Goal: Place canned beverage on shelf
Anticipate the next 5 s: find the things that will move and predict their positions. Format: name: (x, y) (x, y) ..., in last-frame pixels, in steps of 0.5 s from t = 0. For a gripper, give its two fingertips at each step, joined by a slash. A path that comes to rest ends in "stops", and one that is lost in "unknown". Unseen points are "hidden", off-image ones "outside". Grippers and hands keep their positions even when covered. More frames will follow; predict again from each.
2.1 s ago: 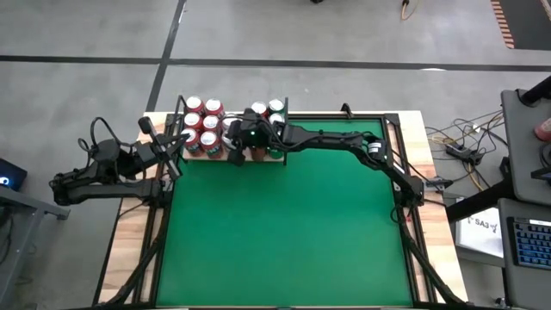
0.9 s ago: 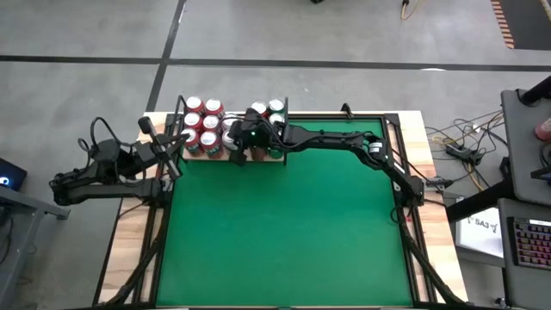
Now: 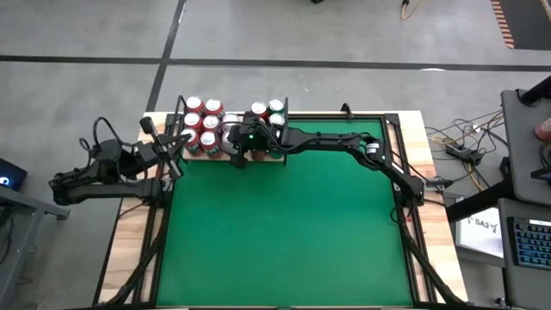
robot's left gripper: (192, 135)/(192, 135) (192, 135)/(192, 135) (192, 135)/(192, 135) (192, 135)/(192, 135) (192, 135)/(192, 135) (192, 135)/(192, 135) (193, 135)/(193, 135) (214, 147)/(214, 147) (241, 159)/(241, 159) (254, 163)/(254, 163) (259, 153)/(259, 153)
robot's right gripper: (228, 139)/(228, 139) (228, 139)/(228, 139) (229, 139)/(229, 139) (233, 146)/(233, 146) (234, 144)/(234, 144) (235, 142)/(235, 142) (236, 145)/(236, 145) (266, 149)/(266, 149) (277, 160)/(277, 160) (268, 158)/(268, 158) (273, 156)/(273, 156)

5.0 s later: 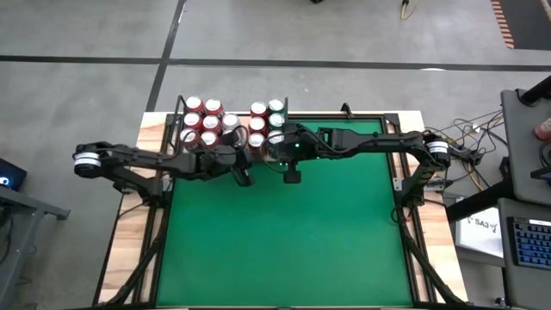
robot's left gripper: (259, 153)/(259, 153) (261, 151)/(261, 151) (262, 150)/(262, 150) (248, 153)/(248, 153) (221, 168)/(221, 168) (210, 167)/(210, 167) (207, 171)/(207, 171) (207, 173)/(207, 173) (214, 179)/(214, 179) stops
robot's right gripper: (273, 156)/(273, 156) (274, 156)/(274, 156) (274, 156)/(274, 156) (273, 158)/(273, 157) (282, 162)/(282, 162) (305, 163)/(305, 163) (314, 170)/(314, 169) (325, 173)/(325, 173) (338, 182)/(338, 182) (342, 189)/(342, 189) (341, 191)/(341, 191)

